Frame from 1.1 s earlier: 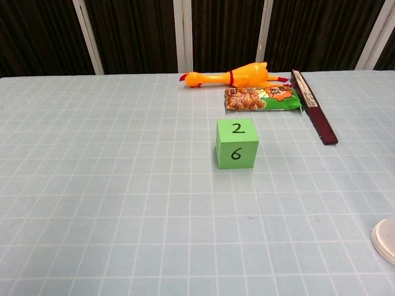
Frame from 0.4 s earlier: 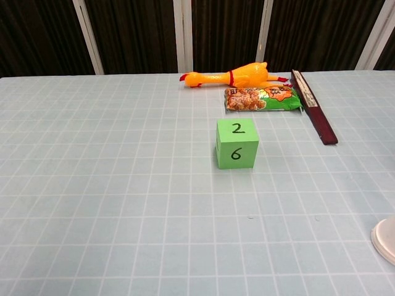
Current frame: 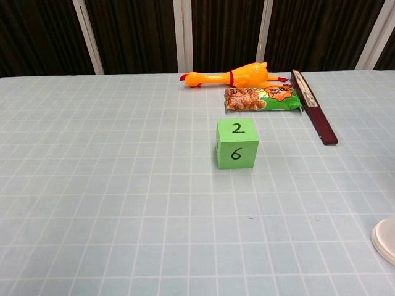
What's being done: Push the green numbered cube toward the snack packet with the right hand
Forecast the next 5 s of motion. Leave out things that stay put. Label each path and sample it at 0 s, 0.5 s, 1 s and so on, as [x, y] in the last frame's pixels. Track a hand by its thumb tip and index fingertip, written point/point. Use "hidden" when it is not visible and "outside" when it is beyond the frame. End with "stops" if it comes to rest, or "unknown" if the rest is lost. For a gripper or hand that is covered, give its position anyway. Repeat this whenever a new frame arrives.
green numbered cube: [236, 143] [236, 143] [236, 143] [236, 143] [236, 143] [236, 143] [237, 143] [242, 145] [244, 146] [246, 147] [249, 146]
right robot hand: outside [364, 106]/[327, 59] [267, 120]/[235, 105] [218, 138]/[196, 127] [214, 155]/[195, 145] [220, 162]/[203, 153] [231, 162]/[213, 153] [242, 161]/[222, 153] [249, 163]/[228, 155] [256, 165]/[234, 157] [269, 164]/[243, 156]

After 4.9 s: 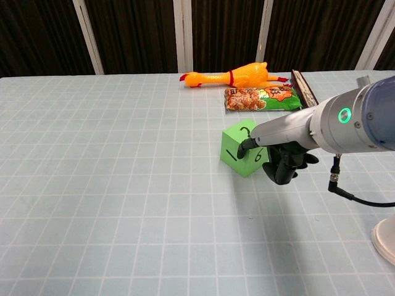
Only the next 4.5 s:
green numbered cube: [247, 147] [256, 144] [262, 141] [267, 138] [262, 131] [261, 129] [263, 125] [266, 126] stops
right robot hand: [265, 165]/[239, 157] [285, 161]/[259, 153] [302, 157]/[275, 149] [314, 147]/[289, 140] [305, 136]/[282, 131] [297, 128]/[280, 129] [301, 123]/[283, 119] [306, 116]/[288, 112] outside outside

